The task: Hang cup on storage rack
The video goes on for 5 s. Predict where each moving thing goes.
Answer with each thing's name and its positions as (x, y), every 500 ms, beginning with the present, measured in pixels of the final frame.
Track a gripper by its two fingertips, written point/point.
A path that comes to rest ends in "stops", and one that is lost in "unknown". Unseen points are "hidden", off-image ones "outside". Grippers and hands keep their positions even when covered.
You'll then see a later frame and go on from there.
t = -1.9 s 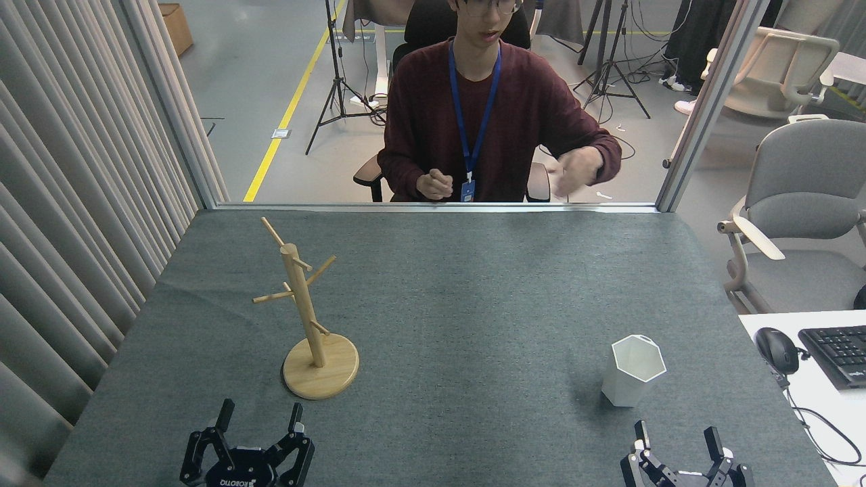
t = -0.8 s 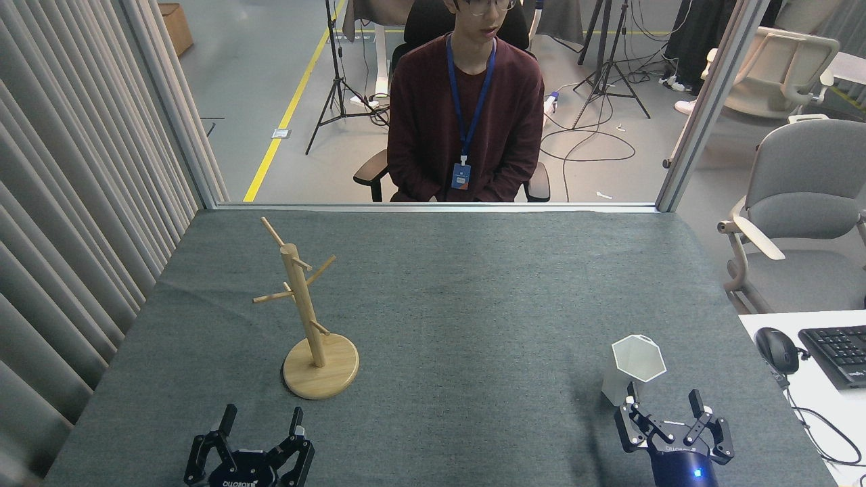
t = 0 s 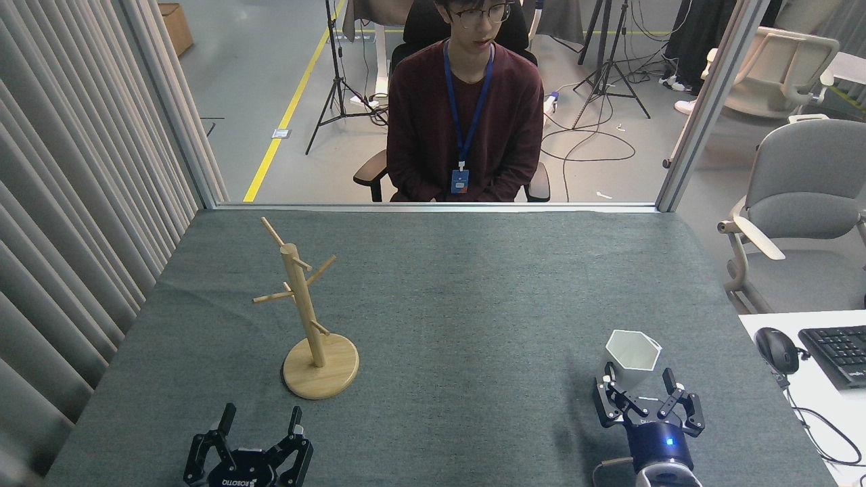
white hexagonal cup: (629, 365) (628, 363) (628, 360) (621, 345) (553, 354) (474, 374) (476, 378) (492, 378) (478, 403) (472, 413) (470, 410)
robot's left gripper: (235, 403)/(295, 404) (234, 401)/(295, 403) (233, 401)/(294, 403) (269, 399)/(329, 409) (378, 405)/(431, 437) (432, 412)/(483, 455) (435, 411)/(485, 454) (433, 409)/(483, 453) (433, 408)/(483, 451) (450, 407)/(477, 430) (448, 404)/(474, 426)
robot's right gripper: (662, 370)/(609, 366) (651, 361)/(600, 358) (642, 352)/(606, 350) (646, 333)/(608, 332) (559, 338)/(519, 347) (476, 371)/(435, 388) (469, 383)/(427, 402) (507, 369)/(465, 385) (489, 397)/(446, 416) (485, 404)/(442, 423) (494, 406)/(433, 433)

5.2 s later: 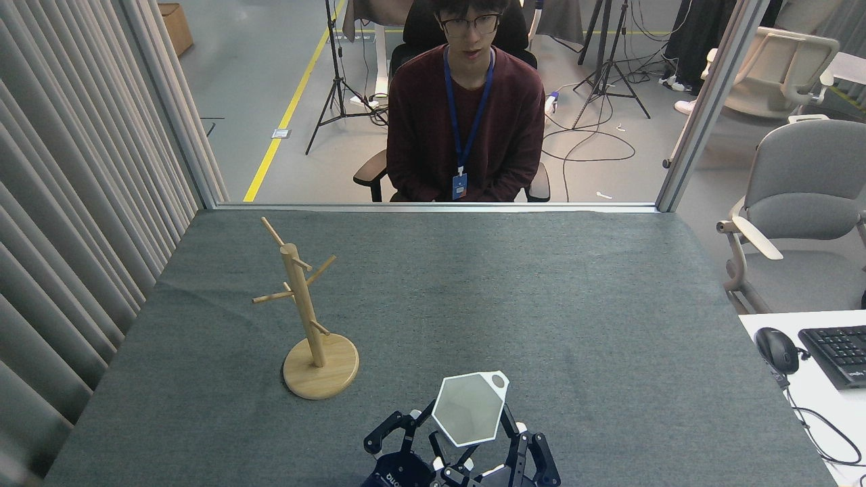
white hexagonal cup: (470, 409) (465, 404) (436, 386) (320, 347) (206, 344) (224, 340) (224, 335) (246, 325) (259, 327) (269, 335) (277, 333)
robot's left gripper: (448, 404)/(474, 426) (445, 401)/(471, 423) (427, 388)/(453, 408) (293, 347)/(324, 355) (174, 359)/(205, 358) (185, 353)/(212, 354) (186, 344)/(213, 345) (211, 331)/(237, 334) (226, 335)/(261, 340) (227, 338)/(285, 348) (241, 345)/(299, 354)
robot's right gripper: (494, 405)/(433, 431) (495, 416)/(434, 449) (642, 370)/(580, 366) (714, 405)/(650, 390) (706, 406)/(642, 392) (705, 409)/(641, 395) (705, 408)/(642, 394) (704, 412)/(641, 397) stops

